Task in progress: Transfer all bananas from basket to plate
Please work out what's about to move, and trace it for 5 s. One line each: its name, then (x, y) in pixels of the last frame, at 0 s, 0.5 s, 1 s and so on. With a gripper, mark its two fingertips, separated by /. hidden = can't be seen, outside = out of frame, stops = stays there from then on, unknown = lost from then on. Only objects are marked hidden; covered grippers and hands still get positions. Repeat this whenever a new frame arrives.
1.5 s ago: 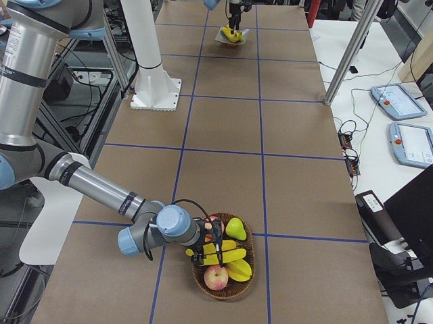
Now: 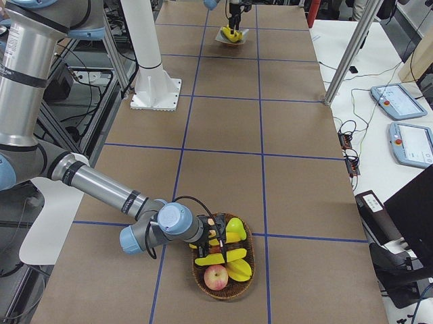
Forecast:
yellow banana: (216, 240) (236, 214) (256, 187) (266, 148) (260, 114) (250, 86) (247, 78) (244, 70) (243, 65) stops
robot's left gripper: (237, 30)/(232, 34) (237, 30)/(232, 34) (237, 30)/(233, 34) (243, 35)/(239, 38) (246, 48)/(244, 50) (248, 52)/(248, 53) (250, 55)/(250, 55) (250, 60)/(252, 58) (248, 62)/(250, 60) (246, 64)/(249, 61) (245, 66)/(246, 65)
robot's right gripper: (209, 235)/(210, 246) (224, 224)/(225, 235) (251, 186)/(252, 196) (263, 144)/(264, 153) (255, 105)/(256, 113) (243, 84)/(243, 91) (238, 73)/(238, 80) (237, 66)/(237, 73) (237, 61)/(237, 68) stops

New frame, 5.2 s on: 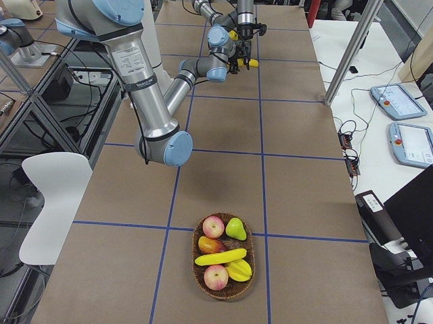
yellow banana: (243, 63) (244, 57) (244, 49) (241, 37) (237, 28) (234, 27) (232, 27) (231, 29) stops
robot's left gripper: (245, 66)/(246, 65) (246, 64)/(247, 63) (248, 48)/(248, 48) (241, 38)/(239, 39) (236, 28)/(233, 30) (231, 26)/(227, 29) (229, 25)/(224, 29) (229, 28)/(224, 31) (228, 30)/(224, 32) (228, 31)/(223, 34) (229, 34)/(225, 37)
robot's right gripper: (239, 56)/(238, 70) (241, 56)/(240, 74) (247, 72)/(244, 89) (252, 85)/(248, 103) (253, 97)/(248, 114) (254, 99)/(248, 117) stops

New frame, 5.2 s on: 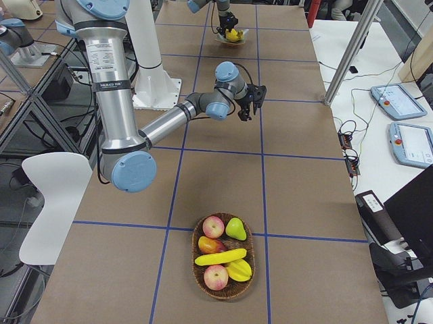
robot's right gripper: (255, 102)/(250, 119) (255, 102)/(250, 118) (257, 101)/(251, 118) (258, 115)/(253, 132) (248, 152)/(246, 171) (238, 198)/(239, 221) (226, 224)/(228, 249) (215, 234)/(218, 259) (213, 237)/(215, 262) (216, 240)/(218, 265) (219, 242)/(221, 267)

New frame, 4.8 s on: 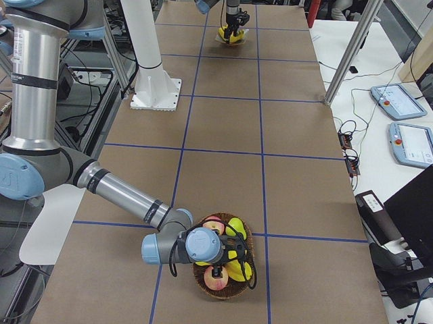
yellow banana: (221, 257) (221, 257) (221, 257) (222, 256) (223, 254) (225, 252) (232, 238) (261, 200) (270, 158) (264, 126) (258, 95)
robot's left gripper: (234, 36)/(228, 43) (234, 36)/(228, 43) (234, 36)/(228, 43) (234, 36)/(228, 43) (234, 36)/(228, 43) (234, 36)/(228, 43) (235, 37)/(228, 44) (239, 41)/(233, 47) (244, 49)/(237, 53) (246, 58)/(239, 61) (244, 63)/(237, 65)
robot's right gripper: (218, 242)/(220, 267) (221, 244)/(223, 268) (222, 245)/(224, 268) (224, 251)/(224, 262) (228, 248)/(228, 259) (232, 239)/(233, 250) (239, 229)/(239, 240) (260, 192)/(260, 202) (273, 146)/(273, 155) (269, 109)/(269, 117) (258, 89)/(258, 96)

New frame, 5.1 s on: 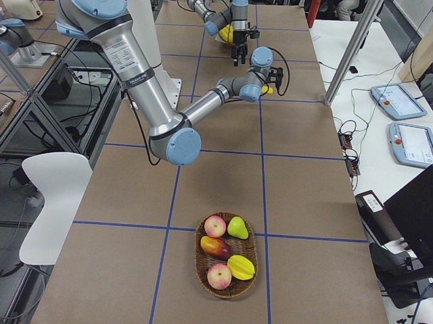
yellow banana: (257, 89) (253, 80) (248, 71) (246, 69) (244, 67) (243, 67) (242, 64) (241, 54) (239, 36) (238, 28) (236, 26)
robot's left gripper: (243, 63)/(236, 66) (238, 66)/(231, 68) (237, 67)/(230, 68) (237, 67)/(230, 68) (237, 67)/(231, 68) (235, 69)/(232, 69) (234, 69)/(231, 69) (234, 56)/(231, 57) (231, 35)/(228, 39) (228, 25)/(225, 29) (225, 18)/(223, 22)
robot's right gripper: (257, 87)/(256, 93) (253, 76)/(252, 83) (250, 69)/(249, 76) (248, 66)/(247, 72) (246, 64)/(245, 71) (245, 63)/(243, 70) (244, 62)/(242, 78) (246, 74)/(243, 92) (248, 82)/(244, 99) (249, 86)/(245, 102) (250, 87)/(246, 104)

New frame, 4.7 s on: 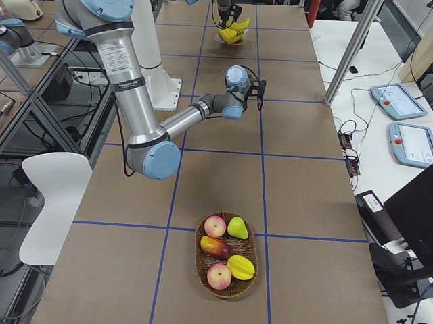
robot's left gripper: (226, 22)/(224, 26) (225, 16)/(223, 21) (225, 19)/(223, 24) (224, 22)/(222, 26) (224, 23)/(222, 28) (225, 22)/(222, 30) (226, 23)/(222, 32) (229, 23)/(225, 32) (241, 9)/(238, 16) (252, 1)/(251, 7) outside/(258, 5)
robot's right gripper: (249, 86)/(245, 103) (250, 88)/(246, 104) (250, 88)/(246, 104) (250, 87)/(246, 104) (250, 87)/(246, 104) (250, 87)/(246, 104) (250, 87)/(246, 103) (253, 93)/(248, 110) (262, 113)/(258, 132) (271, 135)/(271, 155) (276, 148)/(279, 169)

